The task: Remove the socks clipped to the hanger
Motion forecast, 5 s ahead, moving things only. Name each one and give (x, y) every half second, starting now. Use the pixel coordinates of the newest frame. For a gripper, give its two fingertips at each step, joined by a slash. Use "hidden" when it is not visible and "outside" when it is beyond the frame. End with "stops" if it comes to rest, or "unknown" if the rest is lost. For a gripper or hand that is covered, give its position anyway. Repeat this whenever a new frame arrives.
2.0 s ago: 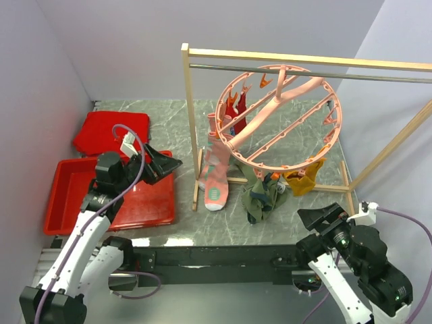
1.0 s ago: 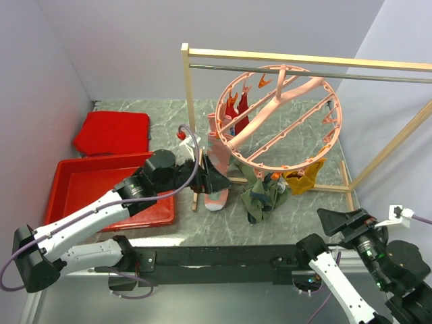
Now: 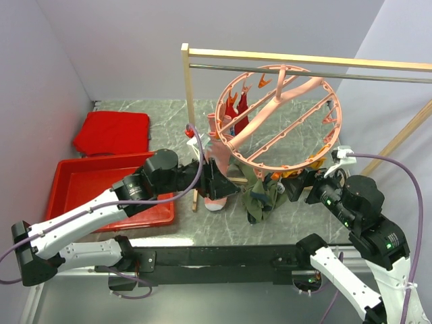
pink round clip hanger: (279, 117) (279, 117) (277, 121) (267, 124) (261, 125) (266, 124) (270, 122) stops
mustard sock: (296, 183) (297, 182) (284, 191) (270, 198) (264, 200) (260, 198) (257, 198) (261, 199) (263, 202) (241, 212) (185, 208)
mustard sock: (311, 170) (311, 171) hidden hidden hidden (293, 179) (294, 192) hidden hidden hidden (290, 186)
pink sock with green patches: (217, 173) (217, 173) (216, 172) (212, 170) (209, 170) (211, 170) stops
pink sock with green patches: (211, 153) (211, 153) (211, 150) (210, 145) (207, 147) (213, 145) (219, 142) stops
olive green garment: (262, 192) (262, 192) (259, 193) (252, 193) (248, 194) (252, 193) stops
dark red socks: (238, 115) (238, 115) (238, 115) (241, 117) (221, 119) (234, 120) (247, 112) (238, 113) (243, 115) (238, 114) (242, 115)
robot's left gripper: (231, 184)/(240, 189) (239, 186)/(245, 192) (255, 199)/(266, 210) (255, 196)/(272, 210) (247, 200)/(261, 211) (255, 207)/(255, 207) (252, 208)/(252, 208) (257, 210)/(257, 210) (257, 211)/(258, 211) (241, 217)/(241, 217) (184, 204)/(186, 203)
robot's right gripper: (283, 179)/(305, 176) (286, 174)/(306, 170) (276, 181)/(284, 178) (266, 188)/(270, 187) (263, 188)/(266, 187) (263, 189)/(269, 188) (269, 179)/(279, 178) (268, 181)/(280, 178) (273, 178)/(275, 177) stops

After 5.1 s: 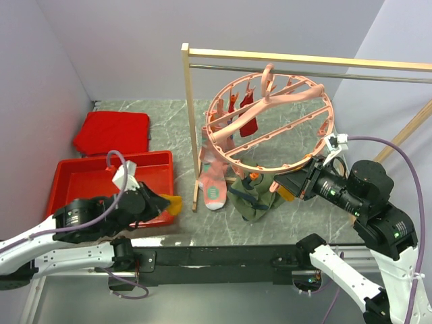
mustard sock: (167, 205) (155, 187) (141, 198) (144, 204) (151, 207) stops
mustard sock: (290, 186) (291, 186) hidden hidden (290, 185) (288, 185) hidden (288, 185) (283, 187) (275, 191) (275, 186)
olive green garment: (255, 194) (255, 194) (253, 193) (252, 192) (252, 192) (250, 191) (251, 191) (253, 192) (249, 189) (239, 185) (244, 188)
robot's left gripper: (170, 202)/(170, 202) (160, 182)/(160, 182) (139, 195)/(139, 195) (131, 204)/(150, 188) (145, 184)/(162, 168) (176, 178)/(190, 171) (209, 192)/(225, 195) (221, 185)/(240, 190) (219, 178)/(232, 179) (200, 161)/(210, 160) (200, 162)/(209, 161)
robot's right gripper: (276, 177)/(278, 176) (274, 177)/(277, 176) (272, 177)/(274, 176) (272, 177)/(274, 177) (271, 177)/(274, 176) (268, 176)/(271, 176) (269, 176)/(271, 175) (270, 178)/(272, 177) (265, 179)/(270, 178) (267, 187)/(281, 185) (282, 180)/(299, 178)

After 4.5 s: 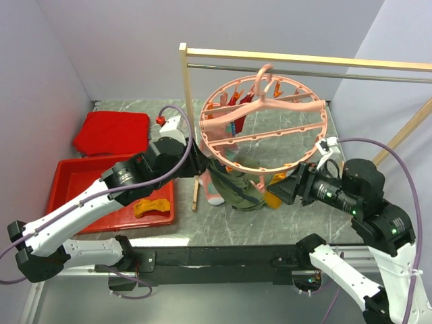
mustard sock: (274, 191) (275, 186) (272, 184) (260, 187) (260, 186) (258, 187) (254, 195) (257, 205) (258, 208) (251, 209) (218, 209)
olive green garment: (238, 184) (245, 188) (249, 190) (249, 190) (249, 190) (249, 189) (249, 189) (248, 188) stops
dark red socks: (238, 115) (241, 115) (244, 115) (248, 116) (248, 116) (245, 116) (243, 117) (250, 122) (249, 121) (250, 118) (248, 117)
robot's left gripper: (200, 161)/(209, 160) (200, 161)/(209, 161) (201, 168)/(212, 170) (216, 182)/(221, 189) (237, 193)/(256, 207) (238, 188)/(251, 195) (251, 205)/(251, 205) (258, 222)/(258, 222) (259, 224)/(259, 224) (254, 223)/(254, 223) (226, 216)/(226, 216)
robot's right gripper: (268, 187)/(283, 185) (282, 180)/(299, 178) (276, 174)/(291, 169) (271, 175)/(282, 170) (267, 174)/(275, 172) (266, 175)/(273, 173) (266, 176)/(276, 173) (268, 179)/(276, 175) (268, 177)/(272, 174) stops

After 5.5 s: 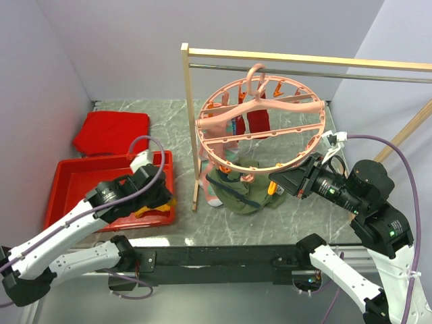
pink round clip hanger: (261, 124) (261, 124) (263, 123) (265, 122) (263, 118) (267, 117) (282, 119) (288, 119) (289, 119) (292, 121) (294, 123)
mustard sock: (161, 203) (153, 208) (149, 211) stops
pink sock with green patches: (211, 167) (211, 167) (212, 167) (214, 167) (216, 169) (217, 171) (219, 173) (222, 176) (225, 182) stops
pink sock with green patches: (223, 140) (223, 140) (223, 139) (219, 143) (211, 150) (209, 154) (215, 155) (218, 158) (220, 162) stops
olive green garment: (244, 187) (244, 187) (245, 188) (249, 190) (254, 191) (258, 191) (262, 192) (269, 193) (274, 193) stops
dark red socks: (253, 117) (253, 116) (251, 114) (241, 114) (228, 114) (224, 114) (239, 116) (239, 120) (233, 127) (237, 129) (238, 128)
robot's left gripper: (171, 195)/(171, 195) (140, 202)/(151, 194) (169, 182)/(184, 171) (206, 174)/(219, 171) (234, 183)/(248, 186) (241, 183)/(254, 188) (259, 187)/(272, 194) (233, 181)/(246, 188) (207, 163)/(228, 169) (212, 163)/(229, 179) (220, 157)/(235, 176)
robot's right gripper: (270, 175)/(272, 174) (271, 175)/(273, 175) (273, 177)/(276, 176) (276, 187)/(294, 185) (270, 209)/(286, 203) (260, 206)/(274, 201) (258, 195)/(269, 193) (283, 194)/(283, 194) (292, 199)/(292, 199) stops

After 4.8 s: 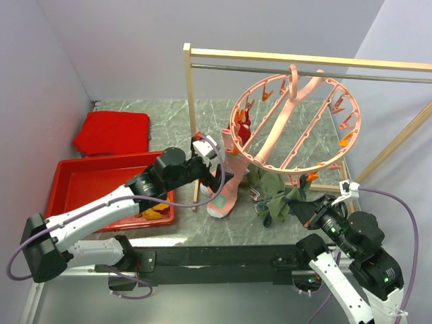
pink round clip hanger: (296, 123) (292, 122) (290, 124) (280, 123) (277, 123) (270, 118) (269, 115) stops
pink sock with green patches: (227, 184) (227, 184) (228, 190) (227, 192) (232, 200) (245, 208) (247, 205) (249, 208) stops
pink sock with green patches: (223, 163) (222, 164) (221, 166) (218, 165) (217, 166) (219, 171) (219, 171) stops
dark red socks: (241, 128) (234, 128) (234, 132) (225, 132) (219, 140) stops
robot's left gripper: (217, 156)/(233, 174) (223, 159)/(236, 175) (231, 172)/(232, 173) (220, 176)/(220, 176) (227, 189)/(227, 189) (243, 199)/(243, 199) (247, 200)/(247, 200) (231, 190)/(245, 200) (221, 164)/(239, 170) (227, 160)/(240, 162) (235, 160)/(244, 162)
robot's right gripper: (291, 202)/(291, 202) (291, 203)/(291, 203) (291, 205)/(294, 205) (288, 213)/(306, 212) (264, 224)/(273, 210) (256, 219)/(264, 205) (252, 210)/(258, 200) (254, 204)/(254, 204) stops

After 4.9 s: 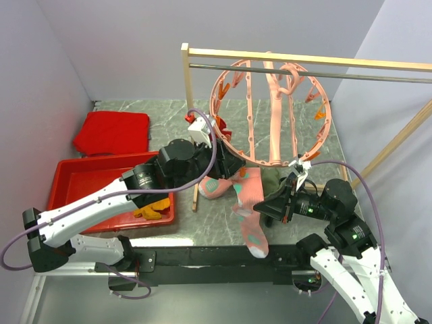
pink round clip hanger: (271, 113) (272, 113) (277, 114) (281, 118) (277, 115) (274, 114) (263, 115) stops
pink sock with green patches: (250, 211) (252, 215) (254, 224) (253, 224) (251, 219) (249, 217) (206, 196) (163, 181) (136, 176) (127, 188) (124, 192)
dark red socks: (217, 138) (218, 139) (221, 140) (223, 141) (219, 142) (217, 142) (209, 147) stops
robot's left gripper: (234, 159)/(244, 162) (243, 161)/(244, 161) (243, 161)/(244, 161) (225, 165)/(243, 170) (231, 193)/(245, 202) (243, 204)/(243, 204) (201, 189)/(201, 189) (143, 163)/(143, 163) (117, 159)/(122, 156) (128, 157)/(153, 150) (187, 173)/(201, 172)
robot's right gripper: (254, 207)/(254, 207) (254, 207)/(254, 207) (258, 220)/(258, 220) (256, 216)/(256, 216) (254, 213)/(254, 213) stops

